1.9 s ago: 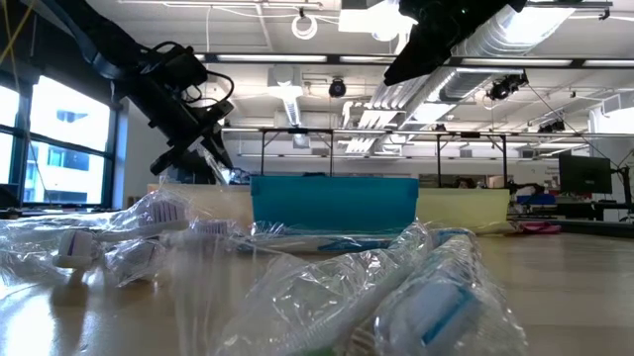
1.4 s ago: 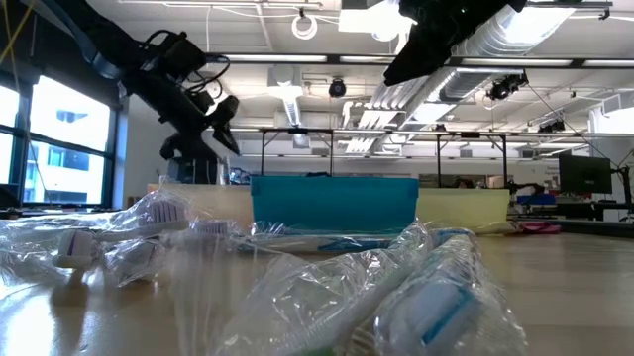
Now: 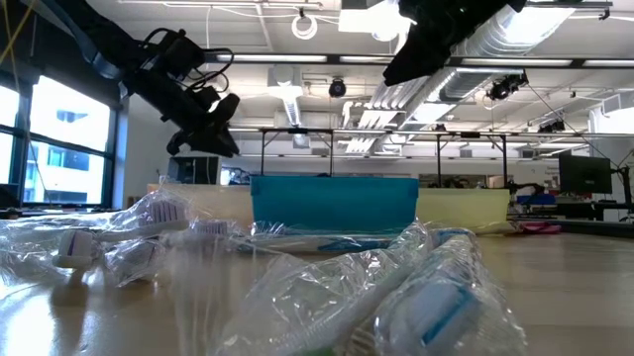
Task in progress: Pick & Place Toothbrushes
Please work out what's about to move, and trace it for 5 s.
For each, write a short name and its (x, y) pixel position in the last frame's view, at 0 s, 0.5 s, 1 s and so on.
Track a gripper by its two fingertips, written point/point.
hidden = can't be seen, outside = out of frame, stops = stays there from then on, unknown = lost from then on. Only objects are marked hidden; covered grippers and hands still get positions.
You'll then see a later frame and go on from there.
robot's left gripper: (232, 155)/(238, 152) (233, 155)/(236, 154) (236, 151)/(239, 149) (232, 129)/(234, 128) (236, 79)/(237, 77) (220, 68)/(221, 66) (222, 64)/(222, 62) (220, 67)/(221, 65) (227, 67)/(227, 66) (218, 90)/(218, 90) (194, 92)/(194, 92)
robot's right gripper: (385, 77)/(387, 84) (376, 72)/(380, 80) (374, 96)/(375, 96) (392, 104)/(392, 104) (379, 101)/(379, 101) (405, 88)/(405, 88) (415, 73)/(415, 73) stops

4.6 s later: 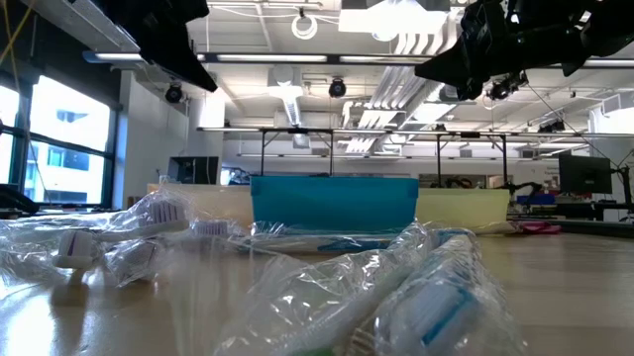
robot's left gripper: (215, 90)/(215, 90) (188, 91)/(188, 91) (171, 122)/(171, 122) (143, 156)/(141, 155) (131, 168)/(122, 165) (115, 195)/(101, 194) (102, 208)/(83, 210) (108, 210)/(90, 210) (105, 229)/(86, 232) (100, 241)/(82, 244) (83, 242)/(77, 243)
robot's right gripper: (415, 72)/(415, 72) (415, 73)/(415, 73) (415, 73)/(415, 73) (416, 79)/(416, 79) (416, 79)/(416, 79) (417, 83)/(417, 83) stops

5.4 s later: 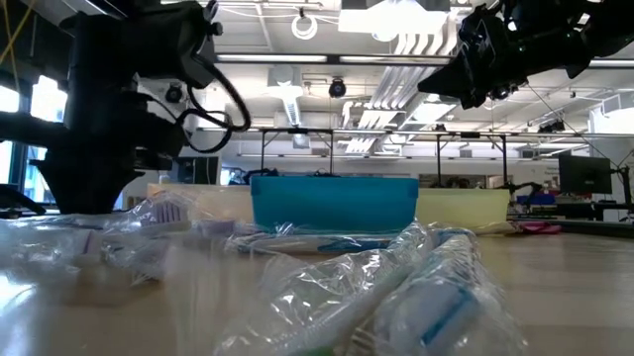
wrapped purple toothbrush: (149, 235) (145, 229) (144, 220) (151, 196) (158, 172) (164, 148) (242, 74) (247, 106) (255, 118) (260, 117) (265, 114)
wrapped purple toothbrush: (85, 243) (91, 239) (98, 235) (103, 225) (107, 216) (112, 206) (143, 182) (117, 195) (100, 203) (101, 202) (105, 201)
wrapped purple toothbrush: (89, 231) (99, 226) (83, 223) (96, 218) (110, 213) (123, 208) (159, 218) (154, 222) (149, 228) stops
robot's left gripper: (76, 240)/(70, 241) (70, 217)/(64, 217) (92, 215)/(88, 215) (85, 215)/(80, 214) (62, 214)/(57, 213) (107, 155)/(103, 154) (207, 84)/(205, 83) (201, 123)/(199, 121) (203, 138)/(201, 136) (209, 137)/(208, 135) (215, 135)/(214, 133)
robot's right gripper: (418, 87)/(418, 88) (418, 86)/(418, 86) (418, 86)/(418, 86) (418, 86)/(418, 86) (418, 86)/(418, 86) (418, 86)/(418, 86) (418, 86)/(418, 87) (424, 102)/(424, 102) (415, 72)/(415, 73) (379, 92)/(378, 93) (353, 103)/(346, 116)

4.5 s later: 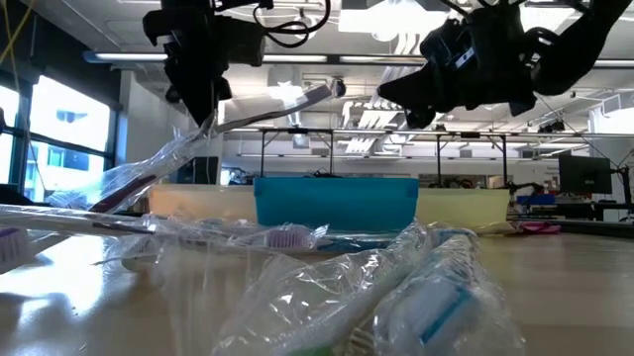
wrapped purple toothbrush: (260, 117) (265, 114) (266, 113) (265, 112) (265, 115) (260, 130) (300, 124) (374, 115) (397, 137) (415, 135) (433, 150)
wrapped purple toothbrush: (101, 202) (105, 201) (105, 201) (99, 201) (91, 201) (72, 207) (35, 255) stops
robot's left gripper: (209, 137)/(208, 135) (215, 135)/(214, 133) (218, 134)/(217, 133) (219, 134)/(218, 132) (220, 135)/(218, 132) (206, 141)/(201, 133) (190, 145)/(184, 141) (184, 145)/(178, 145) (185, 147)/(185, 147) (185, 107)/(185, 107) (189, 112)/(189, 112)
robot's right gripper: (379, 92)/(378, 93) (353, 103)/(346, 116) (308, 91)/(301, 106) (304, 94)/(302, 98) (304, 98)/(303, 100) (306, 108)/(305, 110) (329, 106)/(328, 108) (392, 96)/(392, 97) (416, 115)/(416, 116) (432, 108)/(433, 109) (443, 125)/(445, 127)

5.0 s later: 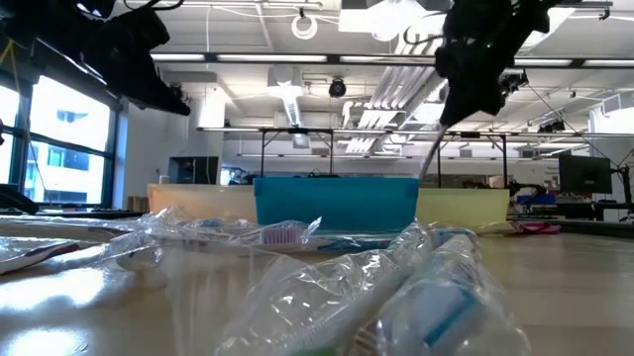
robot's left gripper: (189, 112)/(189, 112) (190, 109)/(190, 109) (189, 110)/(189, 110) (189, 110)/(189, 110) (189, 110)/(189, 110) (190, 111)/(190, 111) (192, 114)/(192, 114) (193, 113)/(193, 113) (196, 105)/(196, 105) (198, 102)/(198, 102) (198, 100)/(198, 100)
robot's right gripper: (443, 125)/(445, 127) (441, 154)/(443, 156) (436, 172)/(441, 177) (437, 175)/(449, 179) (433, 154)/(435, 157) (417, 143)/(417, 143) (382, 110)/(382, 110) (363, 92)/(363, 92) (362, 89)/(362, 90) (360, 86)/(360, 86) (360, 93)/(360, 93)

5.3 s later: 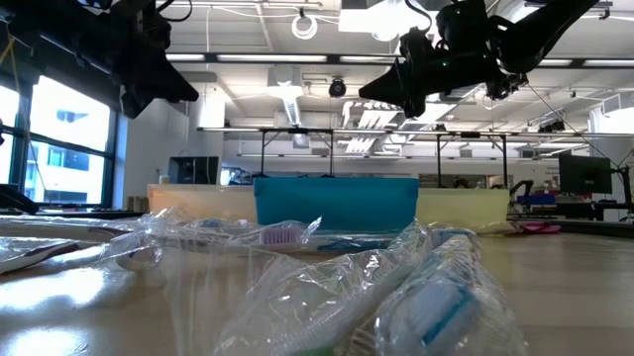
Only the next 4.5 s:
robot's left gripper: (197, 97)/(197, 97) (199, 104)/(199, 104) (201, 85)/(201, 85) (195, 72)/(195, 72) (201, 68)/(201, 68) (182, 81)/(182, 81) (89, 97)/(89, 97) (67, 113)/(67, 113) (107, 112)/(107, 111) (125, 117)/(127, 92)
robot's right gripper: (360, 93)/(360, 93) (361, 96)/(361, 96) (361, 96)/(361, 96) (361, 96)/(361, 96) (361, 98)/(361, 98) (362, 99)/(362, 99) (363, 106)/(363, 106) (365, 110)/(365, 110) stops

